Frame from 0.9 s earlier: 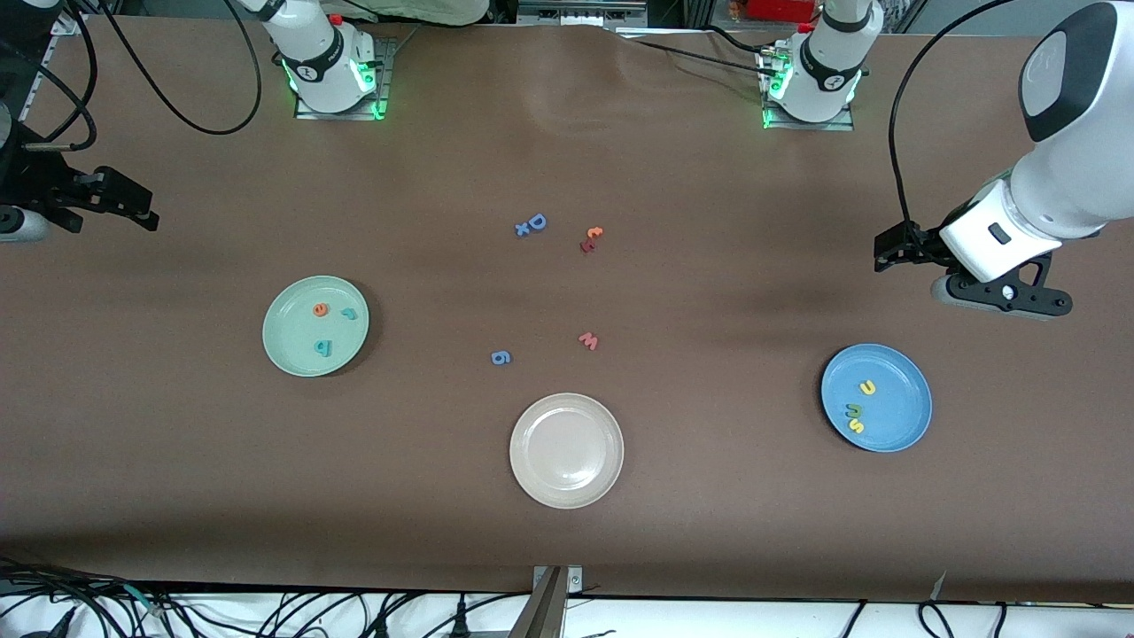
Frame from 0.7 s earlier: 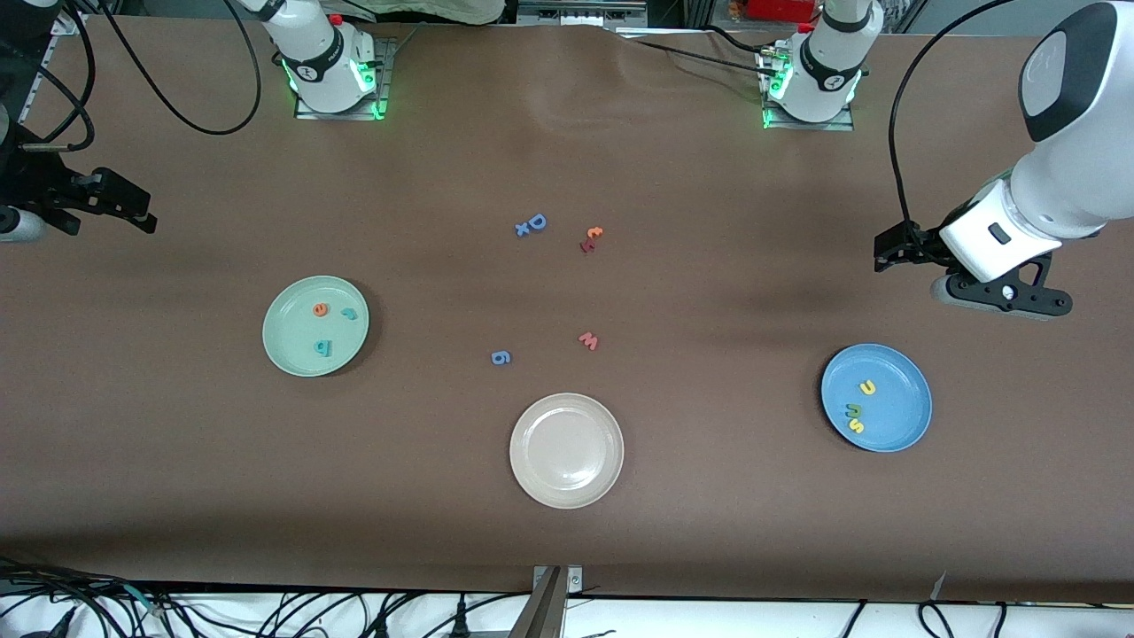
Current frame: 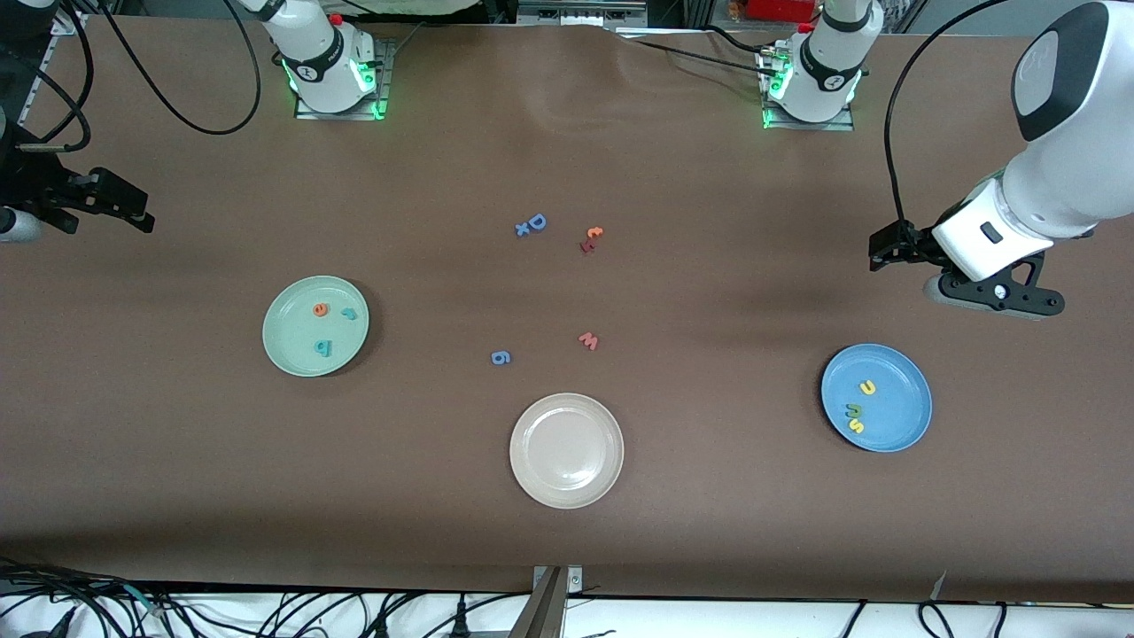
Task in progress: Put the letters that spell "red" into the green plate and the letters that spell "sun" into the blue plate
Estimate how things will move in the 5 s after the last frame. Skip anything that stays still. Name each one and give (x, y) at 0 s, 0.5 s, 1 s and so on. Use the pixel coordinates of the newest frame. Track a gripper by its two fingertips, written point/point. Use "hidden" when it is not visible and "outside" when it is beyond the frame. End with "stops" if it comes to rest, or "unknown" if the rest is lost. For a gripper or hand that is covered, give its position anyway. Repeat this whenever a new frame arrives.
robot's left gripper: (875, 262)/(940, 273) (873, 263)/(940, 274) (877, 264)/(944, 274) (879, 264)/(946, 273) (906, 261)/(979, 270) (935, 264)/(1011, 272) (938, 264)/(1014, 271) (954, 264)/(1029, 270) (950, 261)/(1024, 267) (944, 260)/(1019, 267) (931, 251)/(1005, 259)

